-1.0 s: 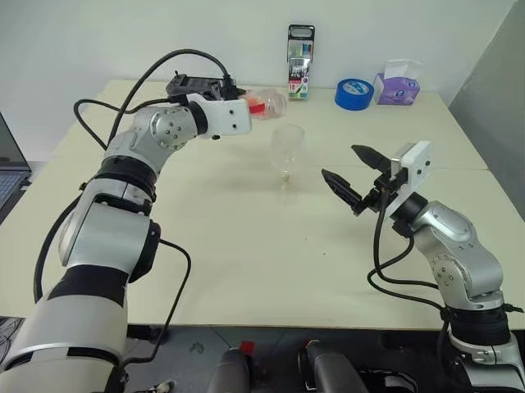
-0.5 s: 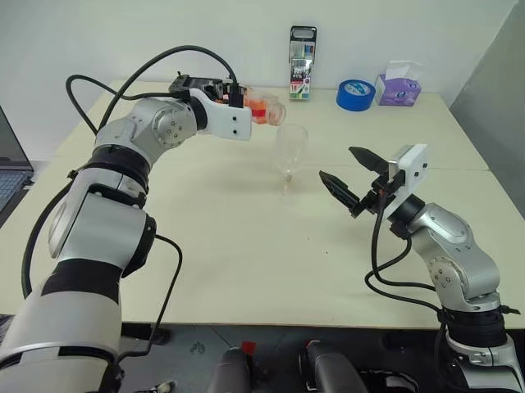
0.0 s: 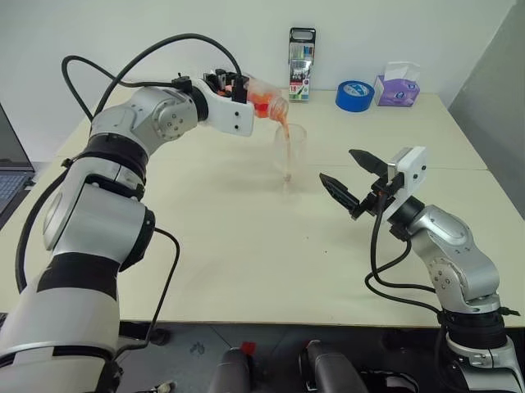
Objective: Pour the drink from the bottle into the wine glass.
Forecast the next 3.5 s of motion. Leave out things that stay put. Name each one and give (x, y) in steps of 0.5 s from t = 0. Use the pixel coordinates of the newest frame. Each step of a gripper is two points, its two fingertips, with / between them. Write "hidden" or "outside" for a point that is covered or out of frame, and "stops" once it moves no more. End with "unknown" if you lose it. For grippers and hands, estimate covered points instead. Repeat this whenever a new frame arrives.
clear bottle with red stripe: (246, 95) (246, 93) (245, 93) (253, 79) (211, 109) (197, 129) (200, 144) (202, 159)
left gripper: (241, 78)/(229, 106) (242, 76)/(229, 104) (241, 75)/(228, 103) (236, 68)/(243, 97) (194, 111)/(219, 118) (180, 134)/(210, 138) (183, 151)/(213, 154) (185, 168)/(217, 170)
right gripper: (319, 174)/(349, 151) (319, 175)/(349, 151) (318, 176)/(347, 152) (315, 179)/(344, 154) (301, 220)/(321, 186) (298, 226)/(318, 192) (302, 228)/(323, 196) (307, 230)/(328, 201)

